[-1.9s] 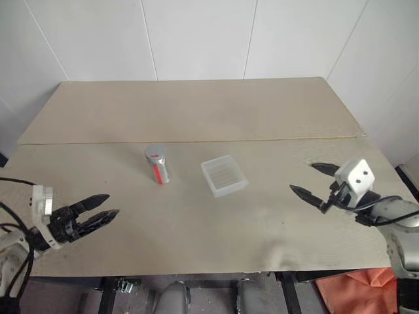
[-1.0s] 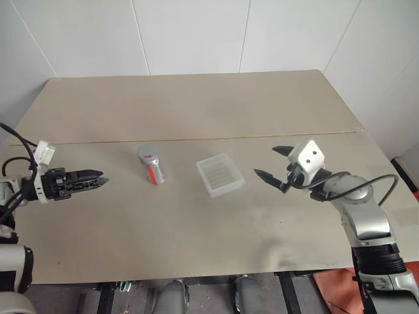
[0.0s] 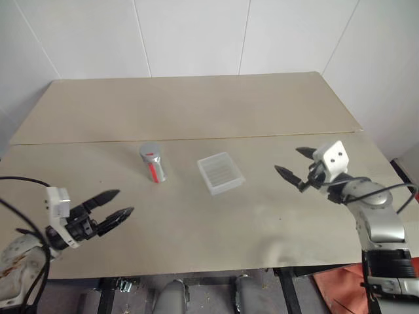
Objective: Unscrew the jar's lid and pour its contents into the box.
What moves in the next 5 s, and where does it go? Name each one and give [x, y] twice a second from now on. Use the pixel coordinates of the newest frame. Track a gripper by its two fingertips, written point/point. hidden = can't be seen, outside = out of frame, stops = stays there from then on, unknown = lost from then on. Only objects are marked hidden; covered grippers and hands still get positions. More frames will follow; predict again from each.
silver jar with red stripe: [154, 166] [157, 165] [158, 165] [158, 165] [161, 165] [163, 165] [181, 150] [206, 164] [207, 166] [209, 168] [212, 172]
gray lid with red mark: [150, 150] [154, 150] [155, 150] [155, 150] [159, 148] [161, 148] [174, 130] [203, 145] [205, 147] [207, 150] [211, 155]
left gripper: [120, 190]/[134, 207] [129, 179]/[154, 187] [142, 173]/[168, 177] [150, 164]/[176, 166] [153, 157]/[179, 158] [155, 157]/[172, 157] [174, 144]/[194, 150] [202, 154]/[217, 167] [203, 156]/[218, 170] [205, 158]/[220, 172] [208, 163]/[222, 178]
right gripper: [274, 166]/[295, 148] [265, 162]/[288, 145] [260, 164]/[285, 145] [261, 170]/[285, 151] [262, 180]/[285, 161] [262, 192]/[283, 171] [220, 153]/[245, 132] [190, 152]/[216, 128] [191, 152]/[214, 131] [192, 152]/[212, 134] [196, 159]/[211, 140]

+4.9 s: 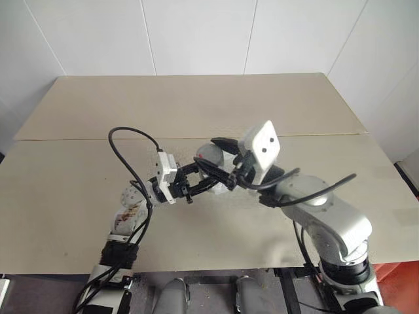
silver jar with red stripe: [211, 171] [215, 175] [217, 176] [219, 176] [221, 169] [221, 164] [223, 165] [225, 166] [227, 168] [227, 167] [226, 163]
gray lid with red mark: [209, 155] [218, 157] [218, 157] [219, 159] [221, 152] [222, 146] [224, 147] [226, 147] [227, 149] [228, 148] [228, 144]
left gripper: [207, 162]/[222, 177] [212, 165]/[223, 182] [213, 166]/[225, 184] [215, 166]/[228, 183] [215, 159]/[228, 176] [215, 153]/[229, 170] [217, 155]/[232, 171] [220, 156]/[234, 172] [222, 159]/[236, 174] [222, 158]/[236, 173] [221, 154]/[235, 169]
right gripper: [194, 158]/[210, 139] [207, 164]/[213, 142] [208, 163]/[210, 140] [219, 145]/[229, 116] [212, 145]/[234, 116] [202, 148]/[224, 128] [205, 150]/[222, 131] [210, 155]/[218, 129] [214, 160]/[214, 129] [217, 155]/[220, 124] [211, 145]/[225, 123]

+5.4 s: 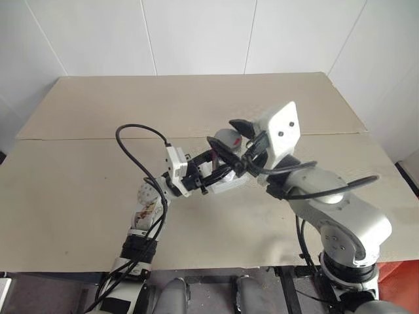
gray lid with red mark: [228, 140] [229, 137] [227, 135] [224, 133] [225, 132] [225, 133] [223, 133] [222, 133] [224, 133] stops
left gripper: [221, 150]/[234, 166] [220, 147]/[235, 162] [218, 145]/[233, 161] stops
right gripper: [207, 137]/[228, 122] [211, 133]/[229, 121] [212, 138]/[235, 119] [212, 143]/[238, 121] [207, 139]/[231, 117] [210, 138]/[234, 115] [223, 140]/[247, 116] [233, 141]/[258, 117] [225, 140]/[249, 116] [217, 139]/[240, 115] [218, 139]/[241, 115]

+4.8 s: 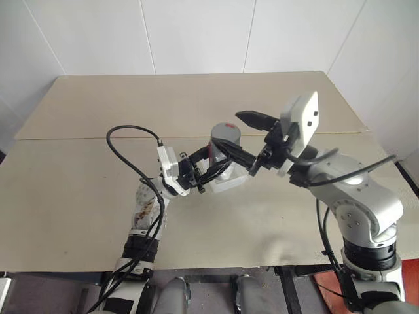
silver jar with red stripe: [224, 156] [223, 156] [223, 155] [225, 155] [226, 156] [225, 154] [224, 154] [226, 155] [228, 157] [229, 162] [230, 163]
gray lid with red mark: [226, 134] [225, 135] [225, 134] [228, 134] [230, 134] [228, 132] [226, 133] [229, 133] [232, 134] [233, 139] [234, 142]
left gripper: [217, 145]/[232, 159] [217, 145]/[232, 158] [217, 144]/[232, 158] [218, 144]/[233, 159] [219, 145]/[234, 159] [217, 143]/[233, 156] [217, 143]/[233, 157] [220, 144]/[235, 158] [221, 145]/[236, 160] [222, 150]/[237, 165] [223, 151]/[239, 167]
right gripper: [211, 139]/[235, 114] [227, 140]/[250, 117] [227, 139]/[250, 117] [221, 140]/[244, 116] [217, 140]/[240, 116] [226, 145]/[249, 122] [222, 143]/[244, 118] [217, 140]/[236, 120] [215, 141]/[230, 122] [219, 149]/[227, 126] [215, 150]/[227, 122]

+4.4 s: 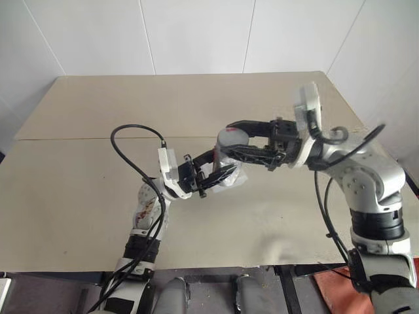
silver jar with red stripe: [229, 162] [230, 163] [231, 165] [231, 164] [228, 160] [225, 160] [227, 159] [228, 161] [229, 161] [230, 161] [216, 154]
gray lid with red mark: [233, 139] [234, 141] [235, 144] [234, 145] [231, 140] [228, 139] [228, 139] [232, 141] [232, 139] [242, 114] [282, 145]
left gripper: [222, 149]/[237, 165] [223, 151]/[239, 167] [224, 153]/[240, 169] [224, 153]/[240, 169] [221, 149]/[236, 165] [219, 149]/[234, 163] [220, 148]/[235, 163] [222, 150]/[238, 164] [222, 150]/[238, 165] [223, 152]/[238, 167] [209, 146]/[224, 160]
right gripper: [220, 149]/[227, 126] [216, 150]/[227, 122] [212, 151]/[227, 119] [209, 148]/[228, 116] [219, 147]/[240, 118] [234, 147]/[255, 120] [236, 141]/[257, 114] [221, 148]/[240, 124] [221, 147]/[235, 126] [228, 119]/[244, 102] [268, 148]/[288, 137]

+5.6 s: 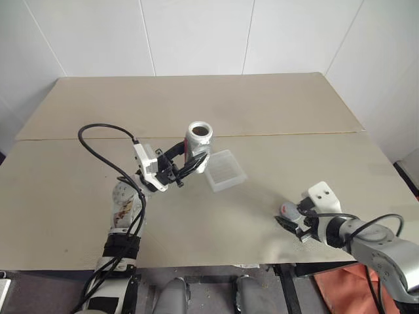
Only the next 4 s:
silver jar with red stripe: [198, 148] [189, 131] [206, 135] [209, 126] [211, 119] [175, 139] [168, 162] [163, 170] [159, 167]
gray lid with red mark: [291, 211] [291, 211] [297, 214] [298, 215] [299, 215] [295, 211] [289, 207] stops
left gripper: [191, 140]/[207, 152] [183, 123]/[197, 139] [205, 133]/[213, 128] [209, 128]/[217, 121] [211, 120]/[216, 110] [168, 136]/[183, 137] [161, 157]/[177, 162] [151, 161]/[177, 171] [145, 163]/[170, 171]
right gripper: [274, 217]/[295, 204] [273, 180]/[297, 160] [263, 183]/[286, 162] [265, 183]/[290, 164] [268, 184]/[294, 166] [255, 182]/[279, 166] [249, 182]/[272, 166] [249, 184]/[273, 168] [245, 185]/[267, 169]

